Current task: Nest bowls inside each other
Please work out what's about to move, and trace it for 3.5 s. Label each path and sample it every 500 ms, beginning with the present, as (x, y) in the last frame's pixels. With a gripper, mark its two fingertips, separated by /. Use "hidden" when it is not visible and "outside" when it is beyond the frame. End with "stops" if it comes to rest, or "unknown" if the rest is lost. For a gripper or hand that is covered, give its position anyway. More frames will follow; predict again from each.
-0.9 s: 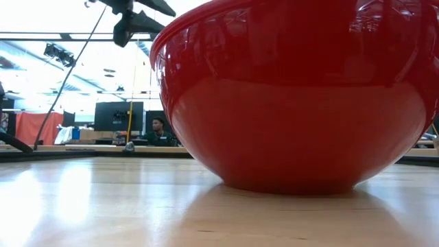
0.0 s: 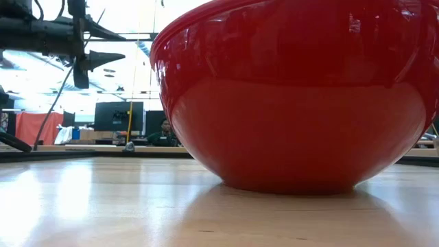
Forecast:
robot's left gripper: (126, 54)/(127, 39) (123, 66)/(123, 50) (123, 64)/(122, 48) (122, 83)/(122, 76) stops
robot's right gripper: (318, 77)/(319, 87) (330, 90)/(332, 101) (334, 82)/(335, 94) (335, 89)/(333, 91) stops

